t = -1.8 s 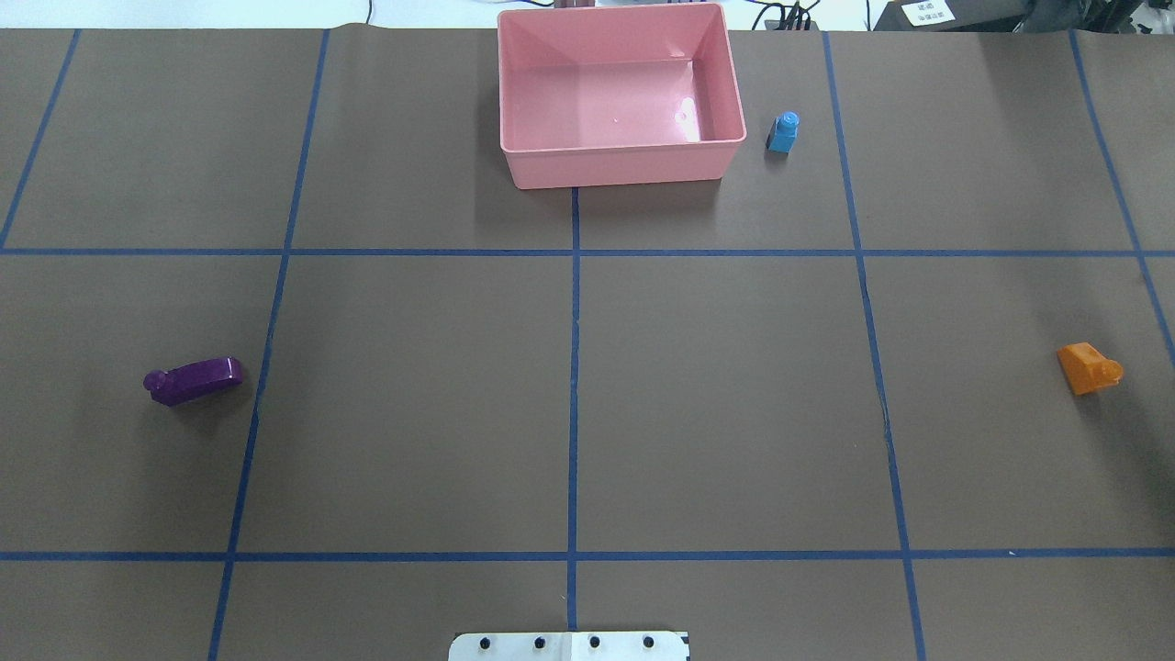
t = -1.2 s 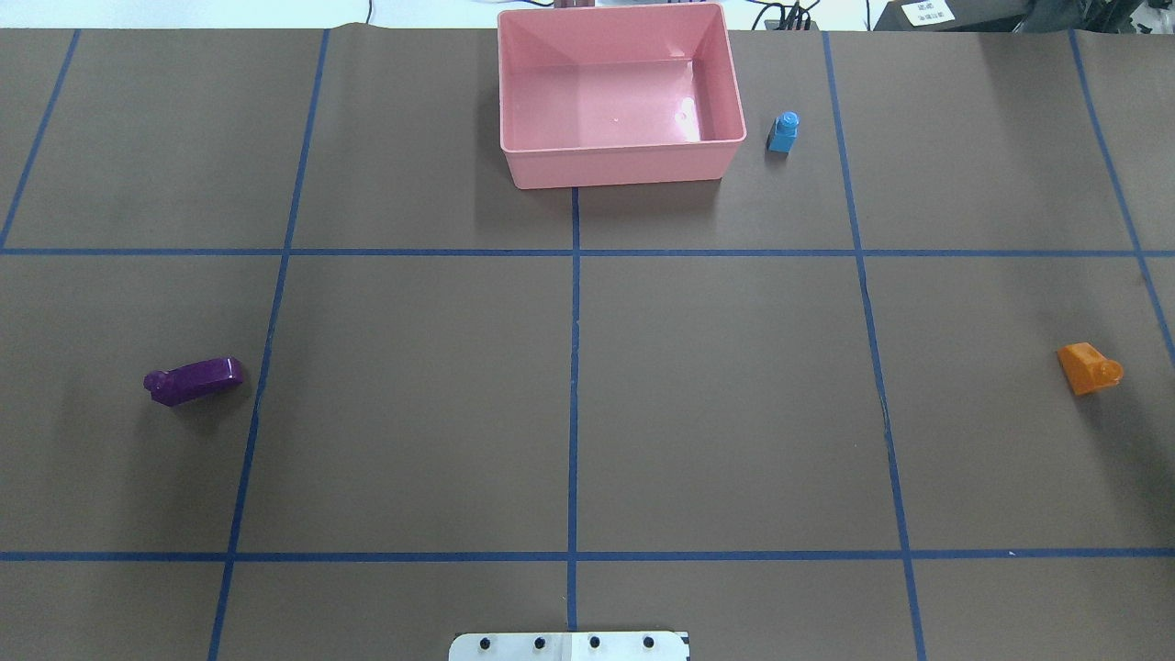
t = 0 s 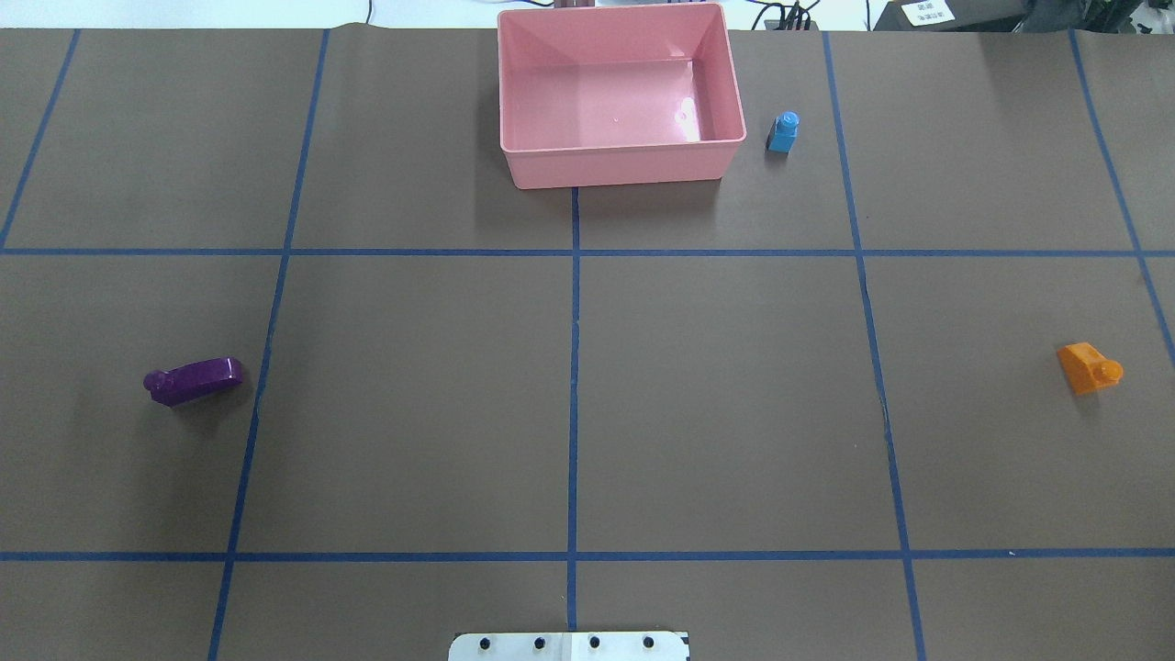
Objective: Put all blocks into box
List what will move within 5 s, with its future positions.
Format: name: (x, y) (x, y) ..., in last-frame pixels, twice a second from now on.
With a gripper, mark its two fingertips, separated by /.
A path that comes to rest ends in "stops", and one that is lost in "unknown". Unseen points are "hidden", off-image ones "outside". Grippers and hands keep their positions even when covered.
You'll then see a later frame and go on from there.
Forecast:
green block: hidden hidden hidden hidden hidden (1071, 208) (865, 118) (751, 84) (664, 79) (638, 122) (642, 124)
robot's left gripper: outside outside outside outside outside outside/(6, 345) outside outside outside outside outside
robot's right gripper: outside outside outside outside outside (1054, 202)/(1079, 202) (832, 103)/(857, 108) (706, 51)/(730, 60) (651, 66)/(673, 76) (622, 51)/(676, 74) (620, 23)/(683, 49)

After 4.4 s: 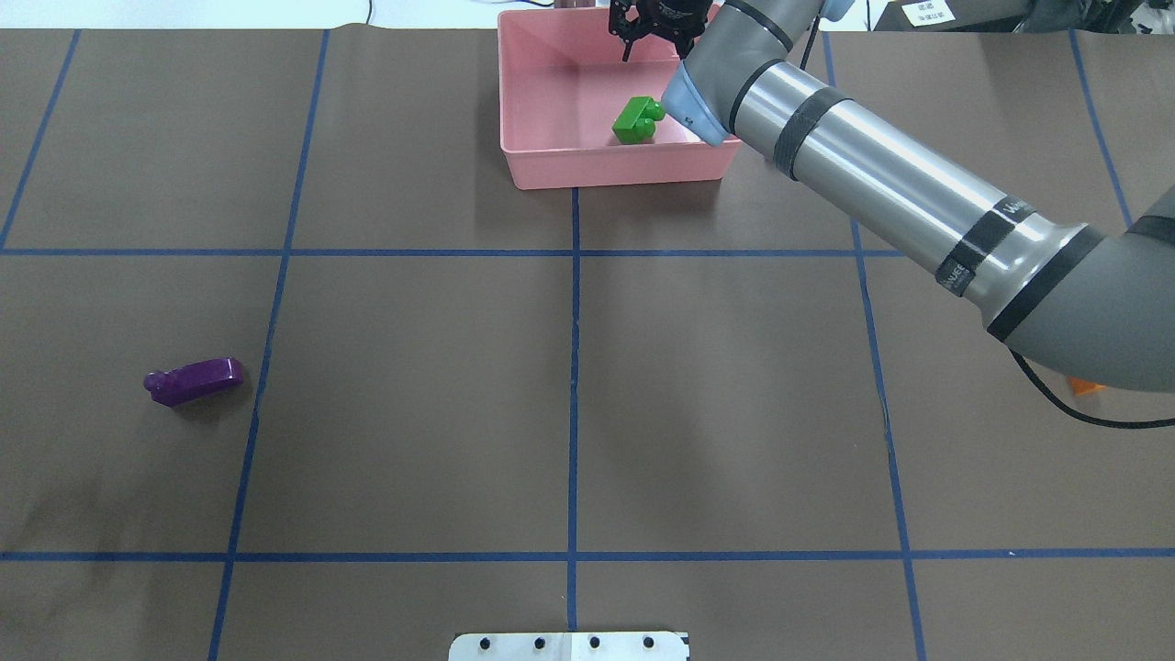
long blue block: hidden hidden hidden hidden hidden (17, 633) (155, 458) (286, 262) (404, 138) (505, 77) (553, 95)
orange block: (1089, 369) (1089, 369) (1089, 369) (1089, 369) (1089, 369) (1089, 369) (1089, 369) (1089, 369) (1089, 369) (1069, 337) (996, 219)
robot's left gripper: outside outside outside outside outside outside (145, 454)/(167, 462) (275, 247)/(300, 251) (388, 118)/(415, 117) (496, 46)/(521, 41) (534, 53)/(560, 48)
robot's right gripper: (630, 59)/(672, 77) (617, 31)/(679, 57) (669, 25)/(731, 51) (820, 60)/(880, 83) (940, 93)/(998, 112) (996, 182)/(1053, 195) (1027, 295)/(1084, 299) (1045, 353)/(1102, 346) (1066, 385)/(1121, 376) (1063, 367)/(1084, 364) (983, 235)/(1007, 234)

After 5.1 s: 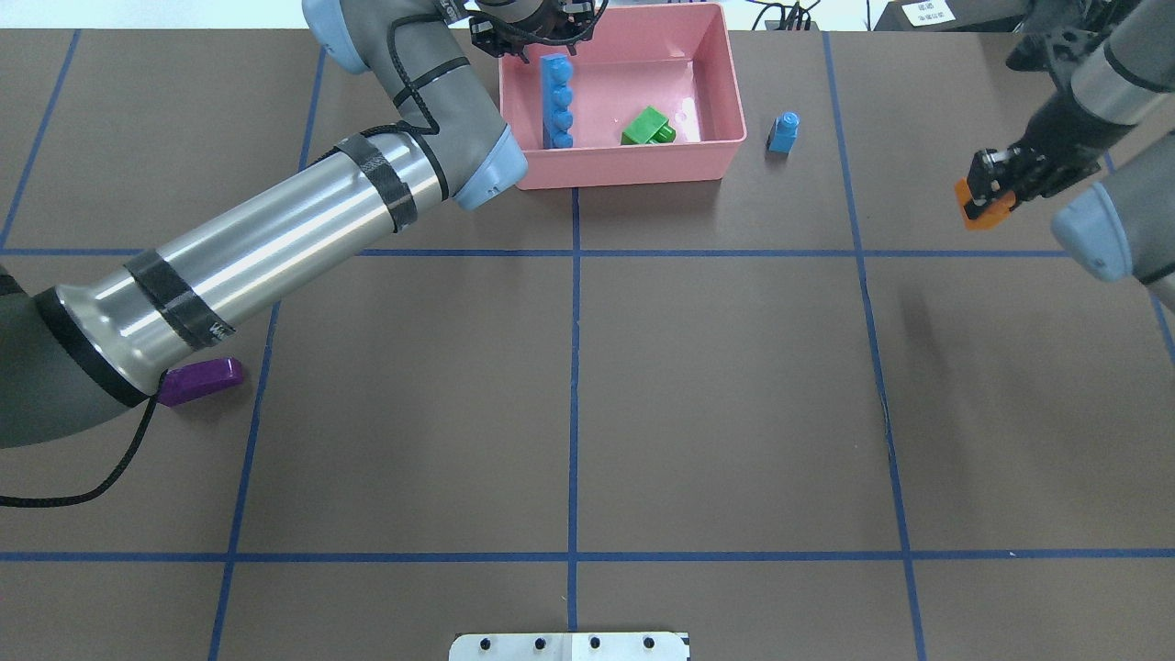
orange block: (984, 200) (815, 88) (689, 72) (607, 137) stops
purple block: (195, 380) (195, 380) (195, 380) (195, 380) (195, 380) (193, 382) (191, 384) (180, 368) (173, 364) (160, 344) (211, 237)
robot's left gripper: (532, 54)/(566, 49) (467, 64)/(538, 71) (290, 168)/(352, 205) (163, 278)/(209, 328) (184, 347)/(213, 403) (199, 365)/(219, 419) (189, 344)/(205, 399) (176, 330)/(192, 385) (170, 346)/(185, 391) (166, 343)/(174, 365) (187, 226)/(202, 248)
robot's right gripper: (966, 213)/(991, 213) (797, 90)/(824, 94) (671, 76)/(696, 83) (636, 76)/(696, 92) (658, 45)/(722, 64) (680, 40)/(744, 57) (694, 47)/(758, 64) (698, 49)/(762, 66) (717, 44)/(781, 59) (742, 40)/(806, 52) (764, 90)/(826, 99)

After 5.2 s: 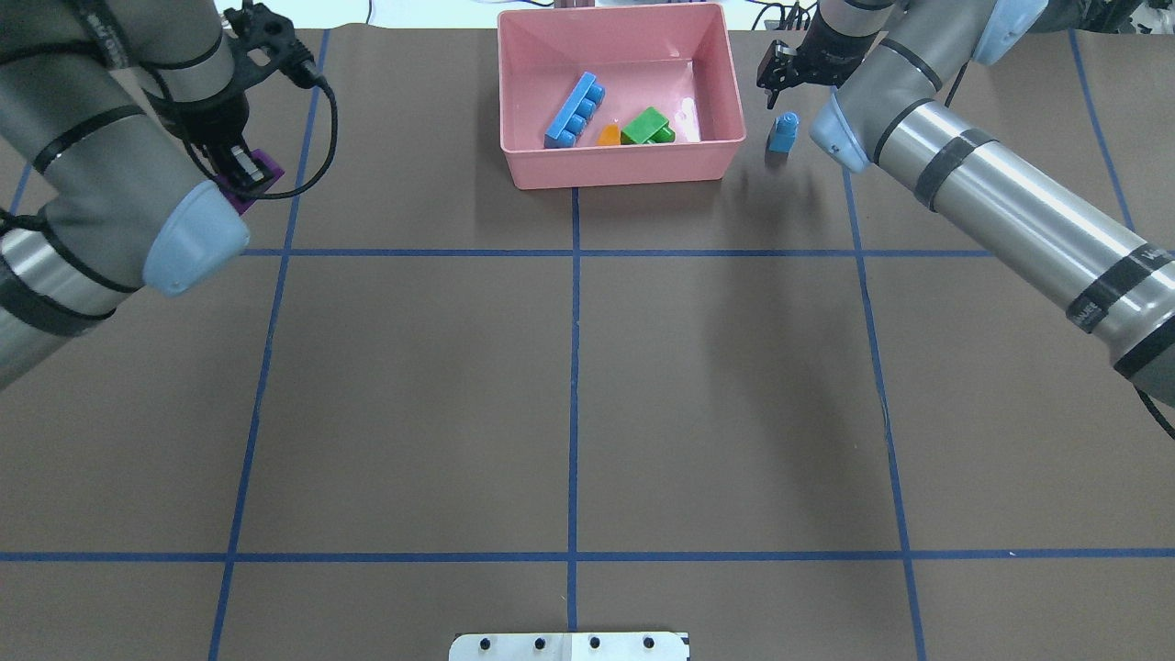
purple block: (244, 185) hidden hidden (373, 81) (489, 66) (517, 86) (534, 111) (549, 132) stops
small blue block: (784, 132) (784, 132) (784, 132) (784, 132) (786, 56) (753, 66) (716, 86) (685, 103) stops
robot's left gripper: (228, 177)/(247, 197) (273, 124)/(295, 144) (283, 115)/(305, 134) (357, 66)/(382, 80) (481, 48)/(506, 53) (509, 67)/(548, 72) (467, 37)/(533, 42) (278, 23)/(343, 36) (60, 106)/(124, 131) outside outside
robot's right gripper: (771, 106)/(833, 114) (774, 121)/(833, 128) (758, 130)/(814, 137) (767, 138)/(792, 141) (772, 65)/(794, 69) (707, 35)/(730, 43) (662, 50)/(704, 64) (713, 24)/(777, 52) (964, 60)/(1025, 84) (1168, 173)/outside outside

